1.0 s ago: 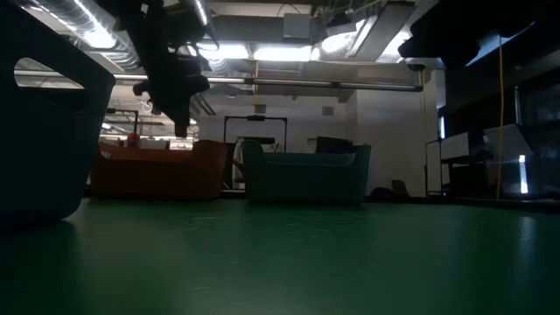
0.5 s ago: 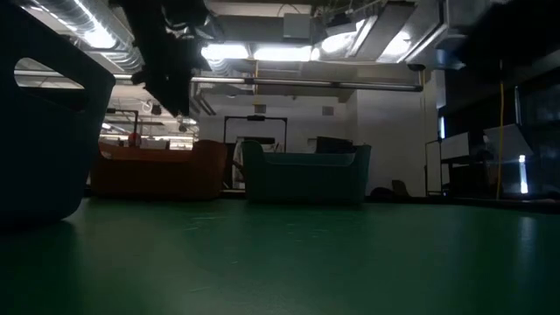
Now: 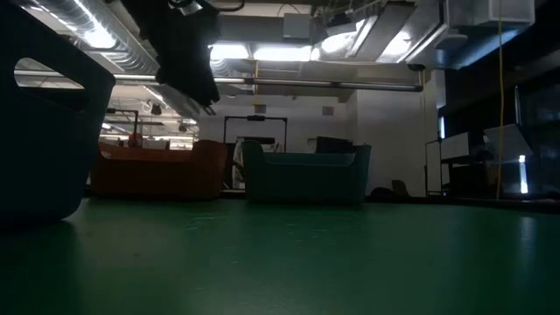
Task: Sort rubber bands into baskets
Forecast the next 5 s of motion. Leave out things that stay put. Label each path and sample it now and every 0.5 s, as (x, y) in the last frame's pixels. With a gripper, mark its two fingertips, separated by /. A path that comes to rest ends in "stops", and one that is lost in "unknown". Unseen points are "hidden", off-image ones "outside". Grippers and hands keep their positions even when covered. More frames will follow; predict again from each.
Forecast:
robot's left gripper: (209, 105)/(216, 101) (216, 103)/(223, 98) (218, 102)/(224, 96) (248, 71)/(251, 62) (296, 55)/(299, 40) (357, 35)/(365, 11) (367, 33)/(376, 11) (370, 21)/(371, 19) (261, 71)/(261, 71) (191, 109)/(191, 109) (165, 127)/(172, 128)
robot's right gripper: outside outside outside outside (426, 33)/(425, 34) outside outside outside outside (444, 14)/(428, 40) (444, 14)/(428, 40)

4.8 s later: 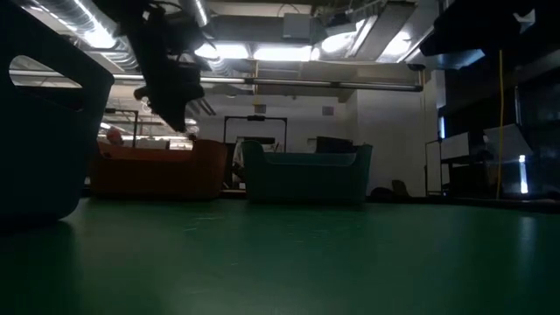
robot's left gripper: (179, 130)/(183, 130) (173, 97)/(177, 95) (143, 114)/(143, 114) (180, 99)/(180, 99) (183, 66)/(183, 66) (165, 79)/(165, 79) (151, 86)/(151, 86) stops
robot's right gripper: (444, 14)/(428, 40) outside/(423, 20) (431, 5)/(426, 12) (427, 24)/(423, 28) (414, 41)/(411, 45) (449, 43)/(444, 47) (451, 46)/(446, 51) (453, 94)/(449, 98) stops

